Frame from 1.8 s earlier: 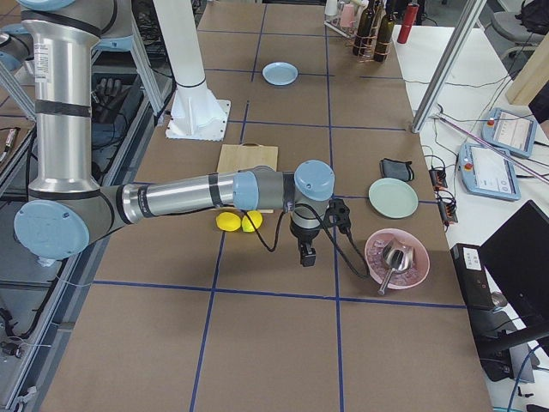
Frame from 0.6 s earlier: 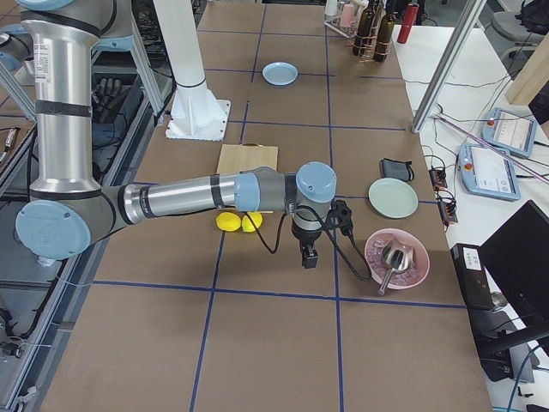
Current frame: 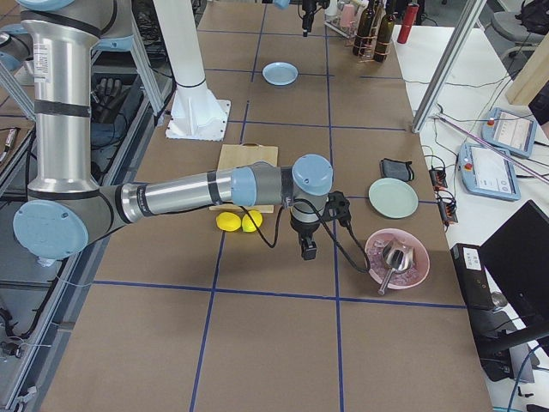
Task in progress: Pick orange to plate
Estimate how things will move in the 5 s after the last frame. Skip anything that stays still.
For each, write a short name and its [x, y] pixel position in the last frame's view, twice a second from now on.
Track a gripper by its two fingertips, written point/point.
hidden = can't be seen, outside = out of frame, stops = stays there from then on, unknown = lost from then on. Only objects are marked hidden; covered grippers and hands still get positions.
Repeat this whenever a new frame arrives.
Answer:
light blue plate: [280, 74] [280, 74] [280, 74] [280, 74] [280, 74] [280, 75] [282, 77] [290, 82] [298, 94] [296, 120] [292, 124]
robot's left gripper: [304, 33]/[300, 37] [298, 53]/[296, 59] [290, 61]/[288, 68] [284, 65]/[281, 71] [281, 67]/[279, 73] [280, 69]/[278, 73] [279, 69]/[279, 70] [284, 72]/[284, 73] [292, 88]/[292, 88] [287, 109]/[287, 109] [287, 110]/[287, 110]
robot's right gripper: [298, 227]/[305, 255] [297, 226]/[305, 254] [297, 226]/[304, 253] [297, 225]/[304, 253] [297, 225]/[304, 253] [297, 225]/[304, 252] [297, 224]/[304, 252] [297, 224]/[304, 252] [298, 224]/[305, 251] [297, 223]/[305, 250] [296, 216]/[303, 244]

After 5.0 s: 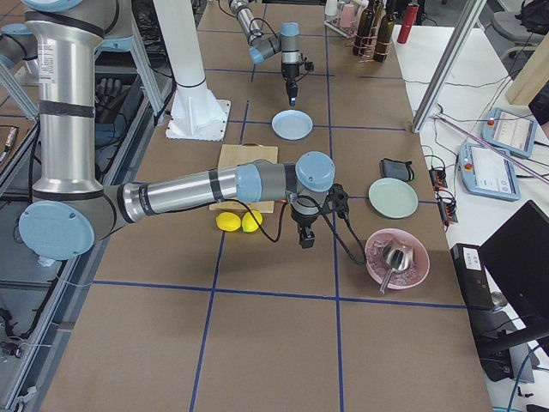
orange: [287, 193] [287, 193] [287, 193] [287, 193] [287, 193] [287, 191] [287, 189] [288, 179] [293, 135] [297, 114] [295, 118]
robot's left gripper: [286, 111]/[287, 111] [290, 87]/[293, 88] [295, 62]/[294, 64] [297, 55]/[295, 57] [297, 55]/[296, 57] [297, 54]/[296, 57] [297, 54]/[296, 57] [297, 53]/[295, 56] [295, 46]/[293, 48] stops
robot's right gripper: [296, 217]/[303, 244] [294, 189]/[298, 214] [292, 172]/[292, 193] [290, 175]/[290, 194] [286, 179]/[286, 197] [286, 181]/[287, 199] [288, 185]/[288, 202] [289, 181]/[289, 195] [295, 131]/[292, 145] [300, 110]/[296, 122] [298, 114]/[294, 126]

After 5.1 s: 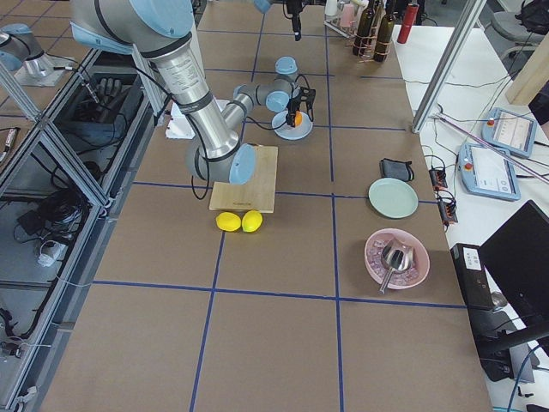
robot's left gripper: [294, 44]/[293, 46] [294, 44]/[293, 46] [295, 44]/[293, 46] [295, 44]/[293, 46] [294, 44]/[292, 46] [301, 35]/[296, 40] [307, 18]/[301, 24] outside/[308, 2] outside outside outside
robot's right gripper: [297, 115]/[293, 126] [296, 117]/[292, 129] [296, 118]/[292, 130] [297, 115]/[292, 130] [301, 110]/[296, 127] [313, 132]/[309, 153] [316, 198]/[318, 223] [311, 231]/[314, 260] [304, 232]/[309, 260] [298, 244]/[305, 271] [297, 245]/[303, 273]

